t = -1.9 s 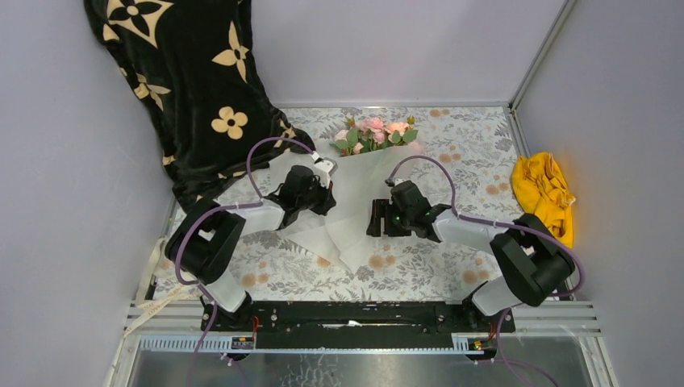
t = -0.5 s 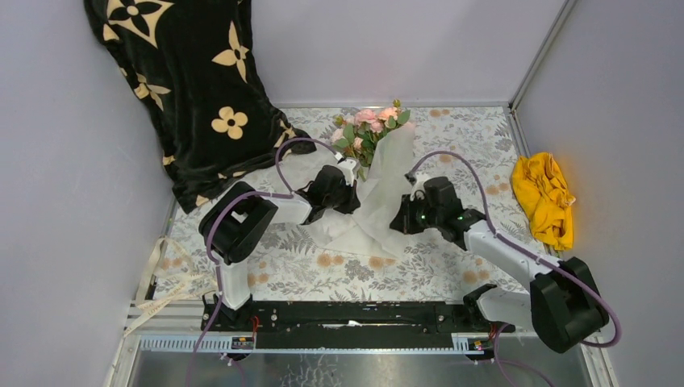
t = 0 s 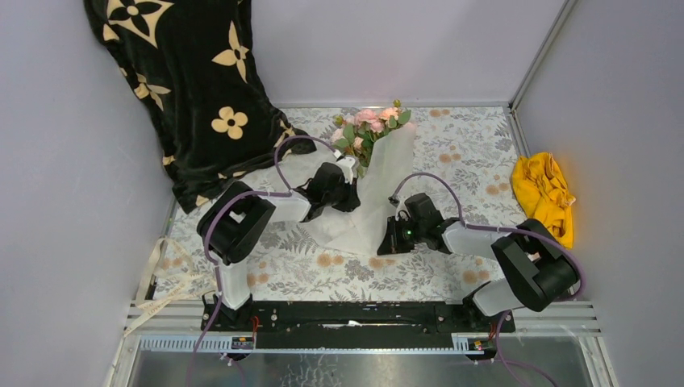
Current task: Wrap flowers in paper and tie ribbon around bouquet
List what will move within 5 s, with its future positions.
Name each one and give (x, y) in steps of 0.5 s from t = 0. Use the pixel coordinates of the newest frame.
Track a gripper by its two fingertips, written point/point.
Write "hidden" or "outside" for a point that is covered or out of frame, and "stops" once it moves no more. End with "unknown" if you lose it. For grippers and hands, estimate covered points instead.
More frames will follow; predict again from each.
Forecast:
pink flower bunch: (370, 133) (371, 128) (371, 128) (371, 128) (371, 128) (375, 126) (381, 123) (382, 123) (379, 124) (381, 124) (387, 123)
white wrapping paper: (353, 195) (351, 188) (351, 188) (351, 188) (351, 188) (360, 186) (377, 183) stops
robot's left gripper: (355, 200)/(359, 201) (287, 172)/(304, 168) (287, 235)/(307, 221) (308, 233)/(325, 219) (318, 229)/(319, 229) (339, 209)/(339, 209) (376, 211)/(376, 211) (375, 222)/(375, 222) (375, 222)/(375, 222) (398, 200)/(398, 200) (381, 225)/(381, 225)
robot's right gripper: (379, 252)/(379, 252) (379, 246)/(379, 246) (381, 243)/(381, 243) (380, 242)/(380, 242) (379, 241)/(379, 241) (376, 239)/(376, 239) (368, 235)/(368, 235) (379, 226)/(379, 226) (398, 211)/(411, 217) (392, 217)/(392, 217) (393, 214)/(397, 216)

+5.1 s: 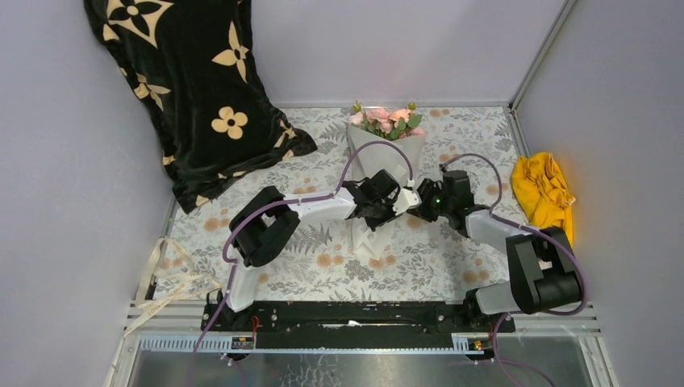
robot's left gripper: (382, 224)/(382, 224) (382, 224)/(382, 224) (382, 224)/(382, 224) (382, 224)/(382, 224) (380, 224)/(380, 224) (376, 214)/(379, 230) (369, 197)/(369, 197) (370, 246)/(370, 249) (376, 265)/(374, 275) (391, 221)/(391, 222) (385, 256)/(385, 260)
robot's right gripper: (401, 205)/(408, 209) (403, 144)/(424, 149) (366, 148)/(386, 148) (358, 156)/(380, 154) (384, 160)/(384, 160) (404, 165)/(404, 165) (404, 165)/(404, 165) (404, 170)/(404, 170) (405, 170)/(405, 170) (406, 167)/(406, 167) (403, 166)/(418, 168)

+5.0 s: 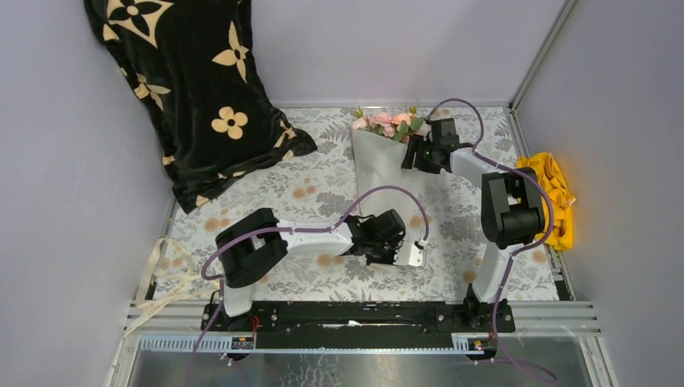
robot's left gripper: (386, 256)/(385, 260) (387, 256)/(386, 260) (387, 256)/(386, 261) (381, 275)/(380, 280) (373, 211)/(373, 211) (365, 235)/(365, 236) (382, 246)/(382, 249) (381, 271)/(380, 273) (391, 268)/(391, 272) (374, 202)/(380, 214) (195, 190)/(222, 198)
robot's right gripper: (403, 166)/(420, 169) (409, 189)/(430, 198) (404, 196)/(406, 197) (404, 196)/(404, 196) (406, 197)/(406, 197) (407, 199)/(407, 199) stops

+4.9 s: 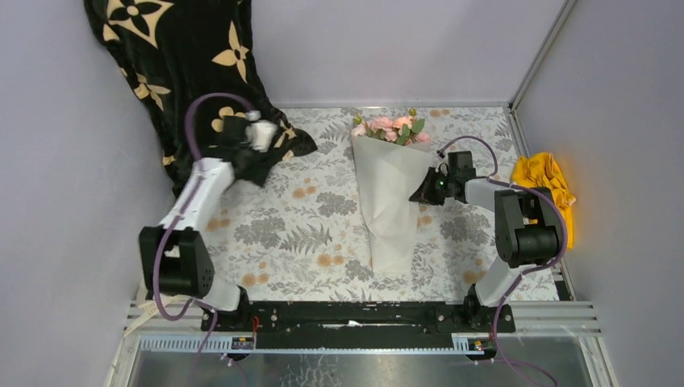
cream ribbon: (167, 286) (167, 286) (167, 286) (171, 280) (257, 227) (307, 218) (310, 209) (318, 210) (332, 219) (338, 216) (338, 216)
robot's left gripper: (240, 167)/(266, 180) (172, 253)/(190, 269) (196, 262)/(204, 278) (203, 254)/(203, 254) (290, 118)/(290, 118) (344, 206)/(344, 206) (310, 150)/(310, 150) (388, 195)/(388, 196) (347, 169)/(346, 199) (302, 188)/(320, 200) (317, 212)/(317, 212)

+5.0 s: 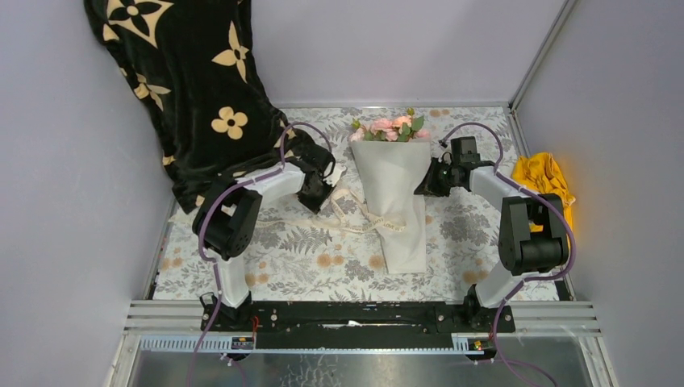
pink flower bunch: (391, 128) (392, 120) (397, 118) (397, 118) (397, 118) (395, 121) (394, 128) (392, 135) (392, 141) (392, 146) (393, 147)
white wrapping paper: (394, 199) (394, 184) (389, 181) (388, 180) (387, 180) (386, 186) (384, 195) (382, 203) (380, 211) (379, 217) (379, 220)
cream ribbon: (338, 216) (332, 216) (329, 220) (338, 220) (347, 221) (360, 225) (360, 226) (360, 226) (361, 224) (368, 222) (389, 222)
robot's left gripper: (317, 212)/(317, 212) (335, 192)/(335, 192) (395, 298)/(395, 298) (462, 275)/(462, 275) (469, 218)/(456, 251) (327, 149)/(345, 175) (229, 217)/(252, 202) (243, 227)/(263, 210) (256, 212)/(256, 212) (282, 159)/(282, 159) (387, 223)/(387, 223)
robot's right gripper: (416, 192)/(416, 192) (411, 171)/(411, 171) (406, 169)/(406, 169) (405, 167)/(405, 167) (404, 167)/(404, 167) (403, 177)/(403, 177) (397, 191)/(397, 191) (398, 199)/(398, 199) (398, 206)/(398, 206) (396, 216)/(396, 216) (395, 218)/(395, 218)

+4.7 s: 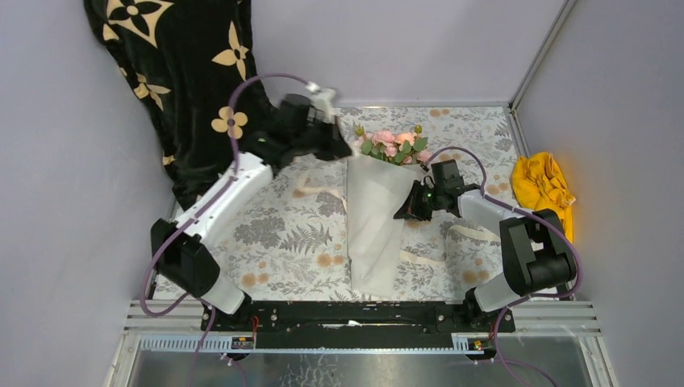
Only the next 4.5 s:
cream ribbon: (383, 219) (393, 224) (403, 229) (409, 221) (410, 208) (397, 197) (394, 205) (391, 212) (388, 216) (385, 210)
robot's left gripper: (351, 152)/(351, 152) (380, 231)/(380, 231) (385, 230)/(385, 230) (385, 230)/(385, 230) (384, 229)/(384, 229) (382, 226)/(382, 226) (374, 223)/(374, 223) (396, 200)/(396, 200) (403, 204)/(403, 204) (378, 178)/(378, 178)
robot's right gripper: (395, 217)/(395, 217) (397, 220)/(397, 220) (415, 195)/(438, 203) (437, 234)/(461, 242) (462, 167)/(462, 167) (417, 148)/(417, 148) (386, 179)/(386, 179) (381, 186)/(381, 186) (376, 184)/(376, 184) (372, 187)/(377, 188)

